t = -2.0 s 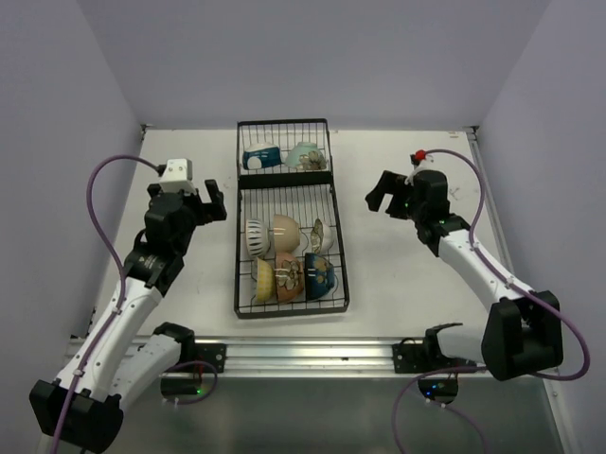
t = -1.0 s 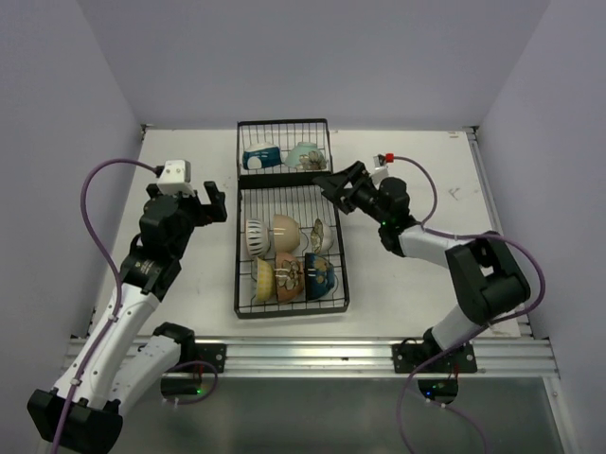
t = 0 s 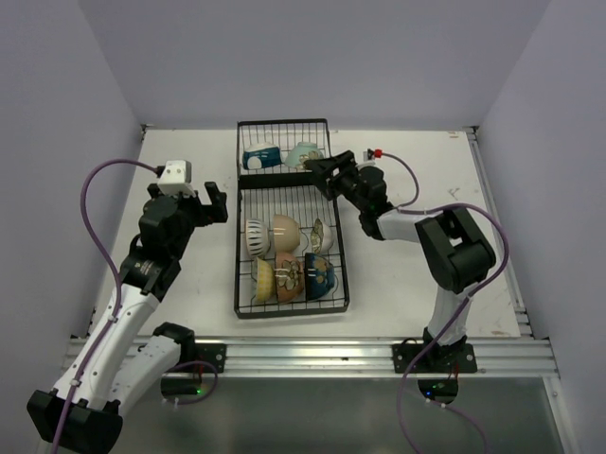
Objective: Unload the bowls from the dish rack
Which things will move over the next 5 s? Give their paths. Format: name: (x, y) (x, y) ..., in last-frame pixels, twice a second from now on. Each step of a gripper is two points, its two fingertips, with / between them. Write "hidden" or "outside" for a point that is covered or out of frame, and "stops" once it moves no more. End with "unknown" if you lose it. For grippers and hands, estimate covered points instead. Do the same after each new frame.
pale green floral bowl: (305, 157) (305, 157) (304, 155) (303, 154) (302, 152) (301, 148) (301, 143) (300, 130) (295, 132) (291, 120) (300, 123)
robot's left gripper: (188, 194)/(224, 193) (189, 194)/(225, 193) (189, 194)/(225, 194) (190, 194)/(226, 194) (192, 195)/(228, 195) (194, 195)/(230, 195) (195, 195)/(230, 196) (194, 195)/(230, 196) (190, 190)/(227, 193) (229, 172)/(265, 188) (255, 156)/(294, 171)
robot's right gripper: (306, 162)/(310, 176) (306, 159)/(309, 171) (308, 159)/(310, 168) (307, 157)/(308, 165) (305, 151)/(305, 155) (302, 143)/(302, 145) (304, 135)/(304, 137) (302, 120)/(302, 121) (298, 121)/(298, 122) (298, 107)/(298, 109) (313, 113)/(312, 115)

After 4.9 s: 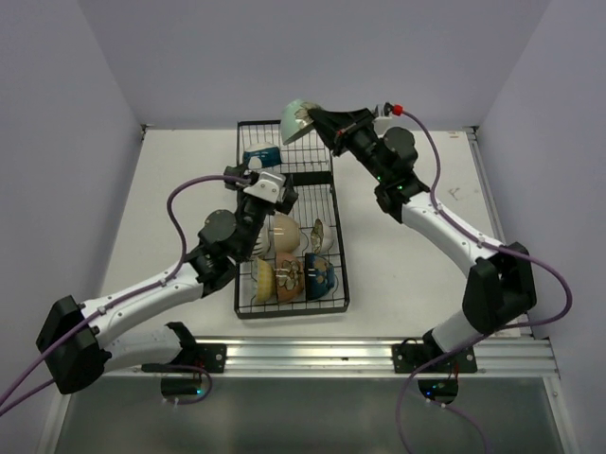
pale green floral bowl: (299, 121) (306, 136) (298, 142) (303, 144) (305, 148) (290, 141) (273, 132) (204, 109) (190, 143) (195, 158) (201, 170)
robot's left gripper: (252, 158)/(291, 173) (265, 148)/(303, 159) (275, 147)/(294, 152) (287, 149)/(290, 150) (288, 151)/(288, 151) (283, 147)/(283, 147) (257, 140)/(258, 140) (179, 107)/(179, 107) (170, 154)/(170, 154) (180, 169)/(180, 169) (186, 180)/(186, 180)
robot's right gripper: (310, 111)/(309, 113) (317, 126)/(316, 128) (309, 134)/(308, 136) (308, 137)/(307, 139) (309, 141)/(308, 145) (308, 138)/(303, 154) (319, 144)/(313, 165) (343, 153)/(338, 173) (350, 167)/(347, 186) (341, 180)/(340, 199) (339, 181)/(338, 198)

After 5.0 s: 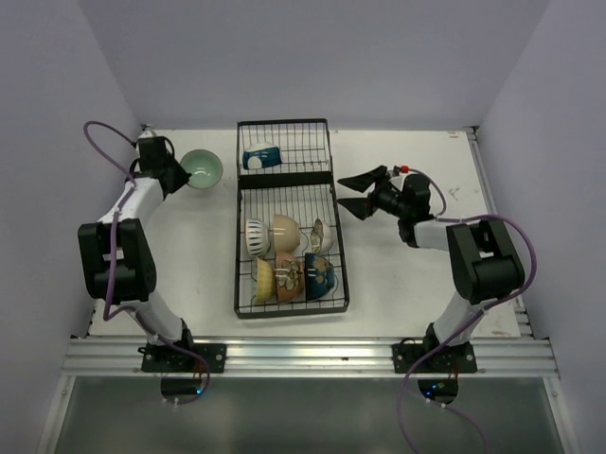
robot's left gripper: (186, 179)/(186, 179) (187, 184)/(188, 183) (185, 185)/(189, 183) (181, 192)/(194, 182) (165, 172)/(188, 155) (163, 178)/(190, 164) (168, 189)/(202, 179) (176, 190)/(211, 183) (183, 191)/(219, 186) (186, 191)/(223, 187) (187, 191)/(224, 188)
robot's right gripper: (338, 181)/(338, 199) (341, 181)/(341, 199) (342, 180)/(342, 197) (342, 179)/(342, 198) (340, 171)/(340, 190) (294, 163)/(300, 179) (268, 156)/(277, 174) (261, 150)/(269, 168) (258, 154)/(263, 166) (256, 153)/(258, 157) (256, 149)/(258, 153)

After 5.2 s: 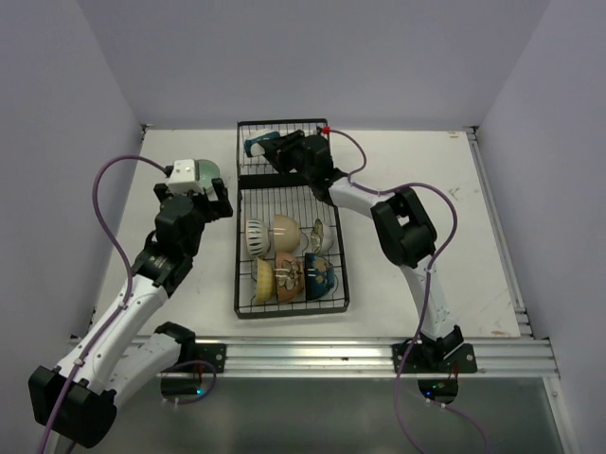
teal bowl with white interior: (262, 144) (267, 145) (267, 144) (267, 144) (268, 144) (268, 144) (269, 144) (271, 144) (271, 139) (277, 142) (285, 150)
robot's left gripper: (188, 192)/(225, 189) (190, 192)/(227, 190) (190, 192)/(227, 190) (190, 192)/(227, 190) (191, 193)/(227, 190) (192, 193)/(228, 190) (193, 193)/(229, 191) (193, 194)/(229, 191) (195, 182)/(231, 180) (217, 139)/(254, 139) (252, 157)/(281, 159)
robot's right gripper: (260, 143)/(263, 152) (265, 136)/(266, 140) (266, 133)/(267, 136) (285, 122)/(291, 132) (286, 118)/(295, 126) (279, 147)/(291, 152) (284, 149)/(288, 151) (287, 152)/(288, 152) (290, 147)/(291, 148) (295, 143)/(296, 144) (304, 151)/(305, 151)

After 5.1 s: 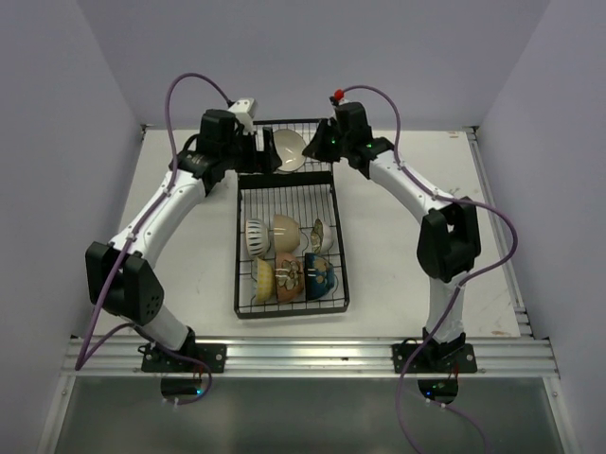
teal bowl with white interior: (286, 151) (288, 158) (282, 162) (261, 157) (228, 149) (187, 152) (194, 164) (195, 164) (197, 167) (201, 173) (201, 174)
robot's left gripper: (253, 160)/(281, 162) (258, 159)/(281, 160) (265, 163)/(269, 163) (262, 164)/(263, 164) (199, 150)/(199, 149) (173, 164)/(174, 163) (178, 172)/(179, 172) (180, 174)/(181, 174) (180, 176)/(182, 176) (183, 181)/(188, 180) (179, 186)/(193, 181)
robot's right gripper: (304, 153)/(306, 153) (308, 157)/(309, 158) (302, 163)/(303, 163) (290, 153)/(304, 156) (317, 142)/(334, 147) (323, 163)/(340, 167) (325, 170)/(341, 174) stops

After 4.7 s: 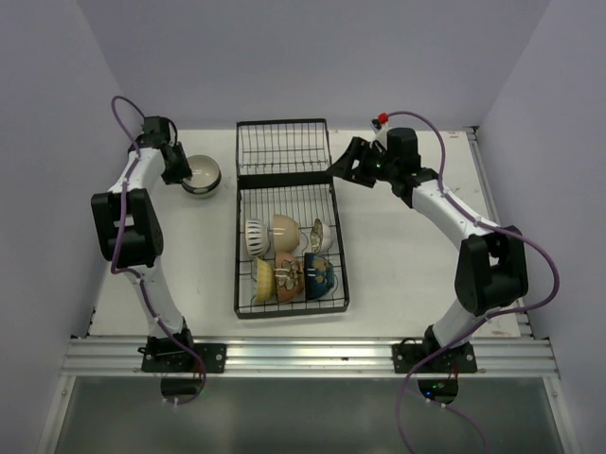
robot's left gripper: (181, 182)/(190, 179) (178, 186)/(193, 180) (169, 174)/(192, 166) (173, 178)/(187, 174) (177, 182)/(184, 179) (180, 180)/(183, 179) (173, 183)/(191, 176) (163, 170)/(188, 162) (198, 189)/(221, 185) (225, 221)/(244, 219) (239, 237)/(255, 233)
robot's right gripper: (328, 171)/(343, 176) (328, 171)/(343, 176) (328, 172)/(343, 177) (329, 175)/(344, 180) (330, 176)/(344, 181) (330, 177)/(343, 181) (330, 177)/(344, 181) (330, 178)/(345, 183) (331, 181)/(347, 186) (333, 186)/(349, 191) (333, 193)/(349, 197)

